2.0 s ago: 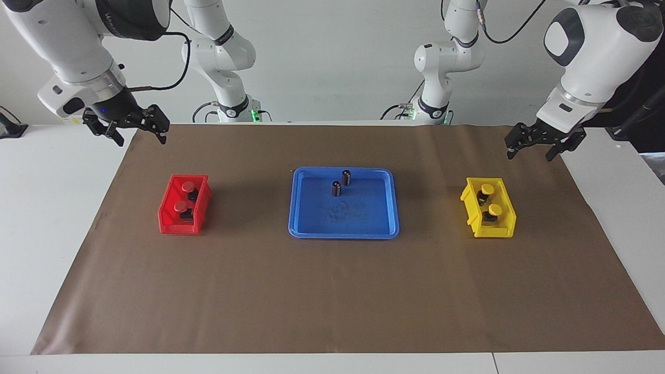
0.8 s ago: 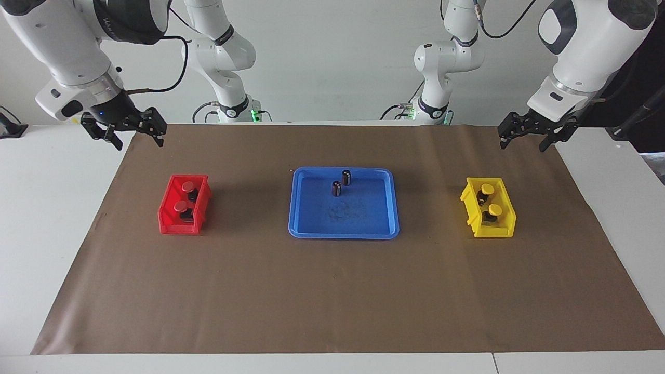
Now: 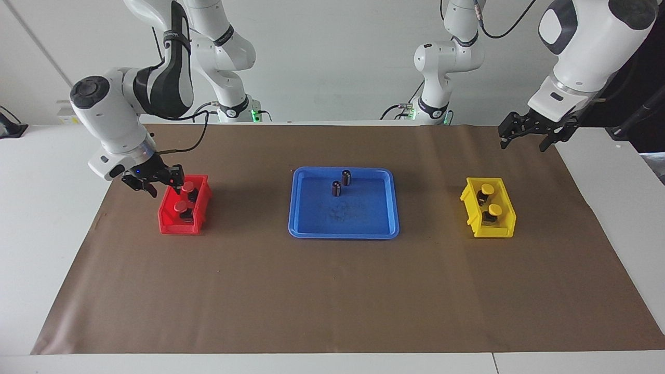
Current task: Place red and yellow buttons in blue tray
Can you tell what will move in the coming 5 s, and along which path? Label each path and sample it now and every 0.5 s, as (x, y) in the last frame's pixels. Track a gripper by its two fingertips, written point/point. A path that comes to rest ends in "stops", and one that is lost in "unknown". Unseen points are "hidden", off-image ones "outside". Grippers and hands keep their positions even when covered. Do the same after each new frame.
red button: (183, 211) (183, 211) (183, 211) (180, 208) (176, 201) (259, 198) (328, 203) (336, 210) stops
yellow button: (492, 213) (492, 213) (492, 213) (492, 213) (492, 213) (492, 213) (492, 213) (494, 215) (439, 212) (365, 200) (358, 204)
robot's left gripper: (506, 147)/(542, 149) (506, 147)/(542, 149) (506, 147)/(542, 149) (506, 147)/(542, 149) (522, 161)/(556, 161) (502, 201)/(524, 199) (489, 210)/(511, 208) (494, 215)/(506, 214) (445, 211)/(458, 208) (359, 199)/(371, 197) (352, 207)/(368, 203)
robot's right gripper: (154, 194)/(178, 192) (165, 206)/(184, 204) (168, 208)/(188, 206) (175, 209)/(189, 208) (163, 198)/(178, 196) (244, 192)/(259, 192) (323, 200)/(336, 201) (325, 205)/(343, 207) (247, 188)/(280, 190) (164, 175)/(194, 173) (171, 190)/(194, 188)

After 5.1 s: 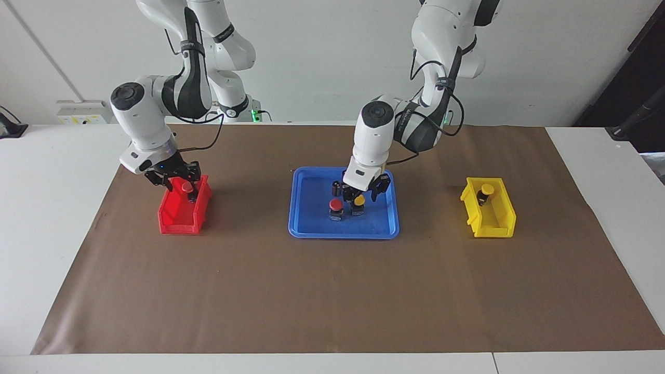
red button: (190, 191) (190, 191) (190, 191) (178, 182) (245, 192) (304, 207) (308, 212) stops
yellow button: (484, 193) (484, 193) (484, 193) (484, 193) (484, 193) (486, 196) (469, 201) (414, 201) (383, 204) stops
robot's left gripper: (352, 206)/(371, 201) (442, 195)/(474, 192) (508, 204)/(539, 201) (492, 202)/(513, 201) (486, 198)/(504, 197) (481, 193)/(496, 192) (499, 203)/(512, 202) (423, 200)/(436, 198) (374, 203)/(386, 201) (377, 200)/(405, 195) (451, 185)/(482, 181)
robot's right gripper: (172, 191)/(194, 188) (175, 191)/(196, 189) (182, 193)/(196, 192) (168, 183)/(181, 180) (259, 191)/(273, 190) (296, 208)/(309, 208) (299, 213)/(313, 213) (272, 202)/(304, 205) (150, 145)/(187, 148) (116, 138)/(154, 139) (121, 137)/(160, 137)

